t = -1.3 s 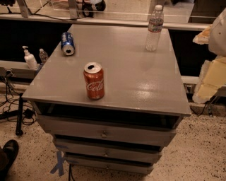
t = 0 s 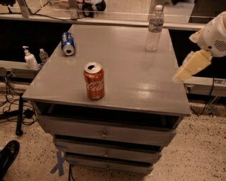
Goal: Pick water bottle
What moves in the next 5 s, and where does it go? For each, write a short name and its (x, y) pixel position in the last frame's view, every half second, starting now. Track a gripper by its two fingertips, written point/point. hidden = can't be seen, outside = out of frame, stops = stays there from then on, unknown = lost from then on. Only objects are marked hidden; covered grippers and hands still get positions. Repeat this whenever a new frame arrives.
clear plastic water bottle: (154, 29) (154, 29) (154, 29) (154, 29) (154, 29) (154, 29) (154, 29) (154, 29) (151, 29) (151, 26) (150, 21)
robot gripper: (176, 80)/(190, 38) (163, 67)/(184, 32) (151, 54)/(178, 26) (150, 53)/(178, 26) (148, 50)/(177, 25) (144, 48)/(172, 25) (140, 46)/(166, 26) (137, 44)/(161, 27) (141, 40)/(152, 31) (141, 37)/(152, 29) (140, 33)/(150, 25)

